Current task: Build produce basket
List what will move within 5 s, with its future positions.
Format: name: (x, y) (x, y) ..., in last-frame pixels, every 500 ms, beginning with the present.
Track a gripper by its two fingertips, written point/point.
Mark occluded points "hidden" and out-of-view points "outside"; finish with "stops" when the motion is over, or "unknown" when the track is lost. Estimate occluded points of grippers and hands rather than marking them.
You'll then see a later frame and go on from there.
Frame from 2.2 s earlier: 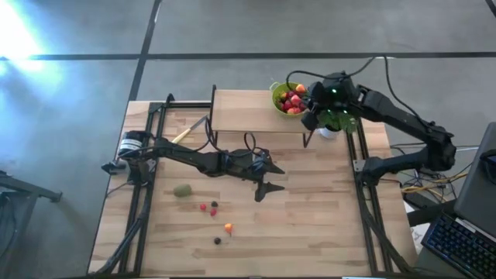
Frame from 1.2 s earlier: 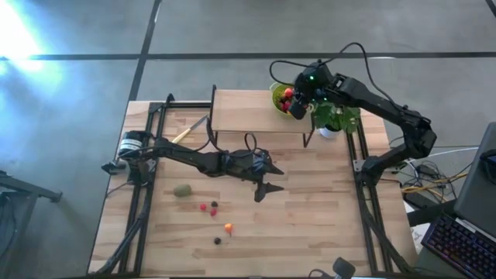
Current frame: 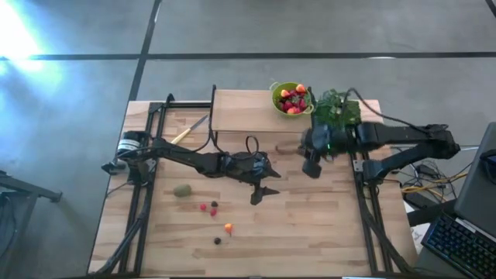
red raspberry: (203, 207) (203, 207) hidden hidden hidden hidden hidden hidden (247, 194) (255, 184) (263, 174)
robot's left gripper: (280, 177)/(279, 192) (257, 190)/(257, 207) (214, 200)/(217, 216) (202, 199)/(204, 215) (202, 199)/(204, 214) (204, 204)/(204, 213) (202, 205)/(203, 212) (209, 204)/(209, 211) (251, 187)/(252, 194) (261, 165)/(262, 172) (268, 165)/(268, 172)
robot's right gripper: (297, 152)/(298, 148) (297, 166)/(298, 164) (294, 168)/(295, 164) (293, 168)/(295, 164) (293, 167)/(294, 165) (293, 168)/(294, 164) (293, 169)/(294, 164) (293, 169)/(294, 164) (293, 170)/(294, 168) (286, 178)/(287, 173) (281, 179)/(281, 170)

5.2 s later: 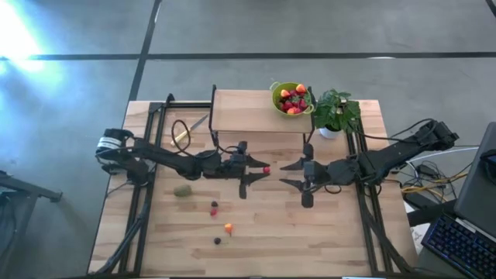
red raspberry: (267, 170) (271, 172) (275, 174) (271, 175) (273, 167) (283, 129) (293, 99) (289, 92) (288, 93) stops
robot's left gripper: (270, 165)/(270, 173) (279, 170)/(278, 178) (279, 170)/(278, 178) (279, 170)/(278, 178) (278, 167)/(278, 184) stops
robot's right gripper: (280, 179)/(281, 170) (279, 180)/(280, 170) (279, 175)/(279, 174) (279, 175)/(279, 175) (279, 172)/(279, 172) (289, 129)/(289, 129) (297, 98)/(297, 98) (293, 89)/(293, 89) (293, 88)/(293, 88) (291, 92)/(293, 89) (285, 109)/(289, 102)

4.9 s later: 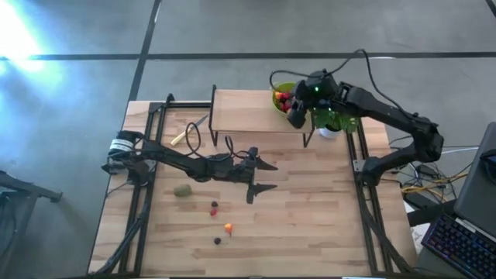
red raspberry: (213, 212) (213, 212) (213, 212) hidden hidden hidden hidden hidden hidden hidden (252, 205)
robot's left gripper: (278, 169)/(277, 185) (269, 176)/(268, 193) (247, 194)/(246, 211) (223, 203)/(227, 218) (215, 208)/(217, 223) (213, 207)/(215, 222) (214, 208)/(217, 222) (215, 211)/(216, 219) (214, 212)/(215, 218) (234, 209)/(235, 215) (254, 198)/(253, 202)
robot's right gripper: (287, 103)/(291, 97) (286, 137)/(288, 131) (290, 168)/(291, 164) (291, 172)/(292, 167) (289, 173)/(290, 166) (288, 173)/(290, 166) (289, 171)/(289, 168) (289, 171)/(289, 168) (289, 172)/(290, 168) (287, 180)/(288, 174) (287, 197)/(287, 189)

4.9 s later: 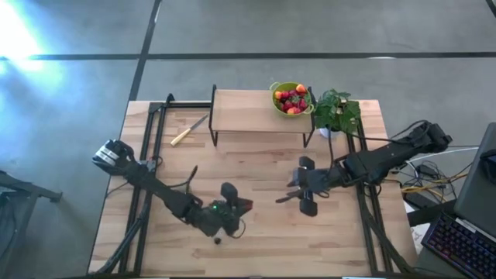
red raspberry: (250, 205) (261, 204) (267, 202) (272, 199) (274, 197) (275, 195) (276, 194) (283, 177) (295, 140) (299, 105) (294, 99)
robot's left gripper: (252, 201)/(252, 207) (264, 200)/(263, 204) (270, 201)/(269, 203) (273, 195)/(273, 197) (278, 192)/(278, 195) (278, 192)/(278, 194) (278, 193)/(278, 197) (272, 185)/(273, 195) (270, 173)/(274, 188) (266, 168)/(270, 182) (262, 169)/(266, 183)
robot's right gripper: (288, 194)/(288, 187) (283, 202)/(282, 196) (276, 200)/(275, 192) (275, 203)/(273, 188) (273, 200)/(273, 185) (273, 197)/(273, 187) (273, 196)/(273, 189) (281, 179)/(281, 173) (292, 143)/(294, 138) (296, 109)/(299, 105) (292, 103)/(296, 98)

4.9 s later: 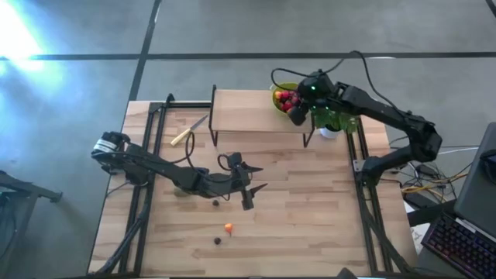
dark blackberry: (215, 203) (215, 203) (215, 203) hidden hidden hidden hidden hidden (257, 195) (266, 191) (276, 183)
robot's left gripper: (262, 168)/(267, 183) (262, 169)/(266, 183) (250, 169)/(254, 183) (229, 184)/(230, 198) (217, 193)/(217, 205) (218, 198)/(218, 209) (219, 200)/(219, 208) (223, 199)/(223, 204) (250, 194)/(250, 199) (270, 190)/(270, 194) (278, 178)/(277, 182)
robot's right gripper: (293, 103)/(297, 99) (291, 102)/(297, 96) (295, 119)/(300, 111) (299, 143)/(301, 136) (301, 149)/(304, 143) (299, 150)/(302, 141) (299, 149)/(302, 142) (296, 157)/(297, 152) (285, 180)/(284, 176) (283, 187)/(282, 179) (276, 186)/(275, 176)

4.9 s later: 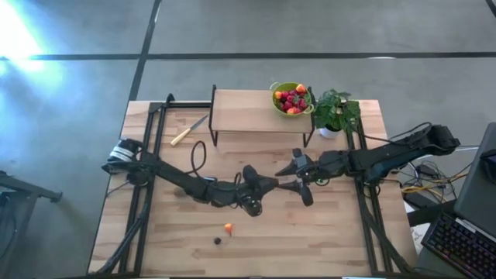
dark blackberry: (276, 183) (277, 181) (278, 181) (279, 178) (287, 150) (295, 115) (297, 104) (297, 103) (296, 104) stops
robot's left gripper: (277, 180)/(277, 184) (279, 179)/(279, 182) (280, 176)/(280, 180) (280, 175)/(280, 182) (272, 171)/(275, 183) (269, 173)/(272, 186) (269, 172)/(272, 186) (269, 172)/(272, 186) (263, 179)/(264, 193) (249, 213)/(247, 228) (228, 240)/(223, 254)
robot's right gripper: (277, 185)/(276, 175) (276, 184)/(274, 176) (275, 182)/(274, 177) (276, 182)/(275, 177) (282, 159)/(283, 154) (296, 113)/(299, 109) (296, 106)/(299, 102) (295, 104)/(300, 100) (294, 111)/(300, 104) (293, 148)/(295, 141) (294, 159)/(296, 152)

